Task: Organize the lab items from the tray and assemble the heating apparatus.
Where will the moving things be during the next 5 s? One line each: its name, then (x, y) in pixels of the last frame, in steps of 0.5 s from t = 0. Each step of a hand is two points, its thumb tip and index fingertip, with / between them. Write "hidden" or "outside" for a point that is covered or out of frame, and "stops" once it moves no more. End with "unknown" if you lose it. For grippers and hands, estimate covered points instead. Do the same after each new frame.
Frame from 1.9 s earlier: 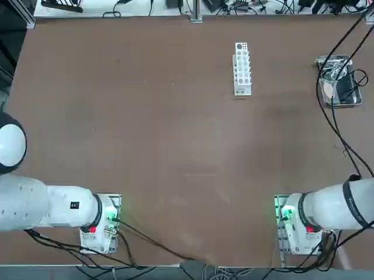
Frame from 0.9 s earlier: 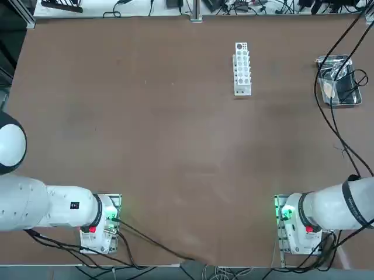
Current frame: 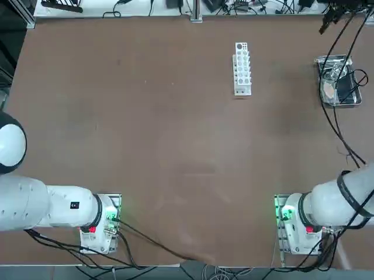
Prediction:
right robot hand: (328, 25)/(321, 33) (324, 34)/(318, 44) (321, 40)/(318, 56) (317, 49)/(316, 64) (313, 52)/(314, 67) (312, 52)/(314, 66) (313, 53)/(317, 65) (313, 55)/(317, 65) (313, 57)/(316, 66) (312, 55)/(315, 63) (312, 52)/(314, 60)

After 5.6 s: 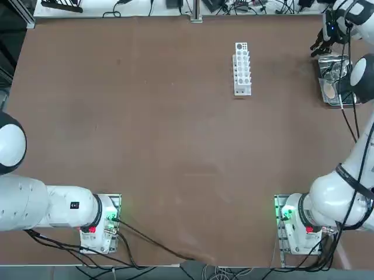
clear glass test tube: (325, 55) (307, 44) (288, 32) (270, 21) (261, 23) (252, 25) (243, 27) (243, 29) (243, 30) (243, 31) (243, 33)
right robot hand: (311, 48)/(312, 55) (298, 34)/(298, 38) (285, 19)/(283, 20) (271, 5)/(269, 2) (262, 6)/(260, 4) (254, 8)/(252, 5) (245, 10)/(243, 6) (245, 12)/(243, 8) (245, 14)/(244, 10) (244, 15)/(244, 10) (243, 18)/(243, 12)

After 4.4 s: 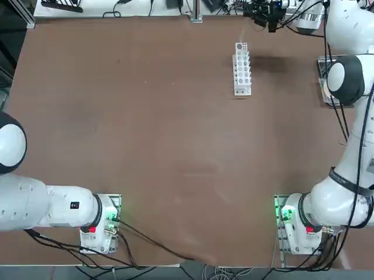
clear glass test tube: (243, 30) (243, 33) (243, 34) (243, 36) (243, 37) (243, 40) (243, 43) stops
right robot hand: (245, 14)/(244, 10) (243, 17)/(243, 12) (243, 20)/(242, 13) (243, 21)/(242, 14) (243, 24)/(242, 15) (243, 27)/(243, 15) (244, 30)/(243, 15) (263, 26)/(259, 17) (287, 19)/(281, 21) (315, 23)/(309, 29) (338, 29)/(331, 36)

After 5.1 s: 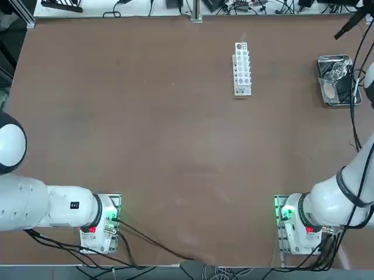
right robot hand: (343, 30)/(335, 38) (348, 29)/(341, 40) (348, 34)/(342, 45) (345, 47)/(341, 57) (345, 52)/(342, 62) (345, 55)/(343, 64) (344, 56)/(342, 65) stops

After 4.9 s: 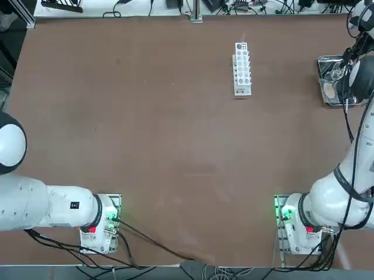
glass alcohol lamp: (338, 71) (338, 66) (334, 51) (317, 41) (296, 61) (286, 76) (284, 80) stops
right robot hand: (344, 58)/(341, 66) (344, 53)/(341, 62) (339, 37)/(335, 45) (323, 28)/(318, 35) (301, 47)/(297, 55) (290, 63)/(287, 72) (285, 66)/(282, 75) (294, 54)/(293, 65) (310, 50)/(309, 62) (328, 50)/(325, 62) (345, 51)/(342, 63)

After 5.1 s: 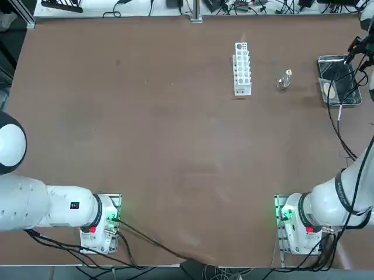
black wire tripod stand: (352, 83) (352, 83) (352, 83) (352, 83) (352, 83) (353, 82) (356, 74) (359, 67) (361, 54) (333, 40) (309, 55)
right robot hand: (349, 51)/(346, 63) (351, 52)/(346, 65) (352, 54)/(347, 66) (352, 56)/(348, 68) (353, 58)/(349, 69) (354, 58)/(350, 69) (357, 53)/(353, 63) (361, 47)/(357, 57) (363, 32)/(358, 40) (333, 20)/(328, 29) (309, 32)/(303, 45)

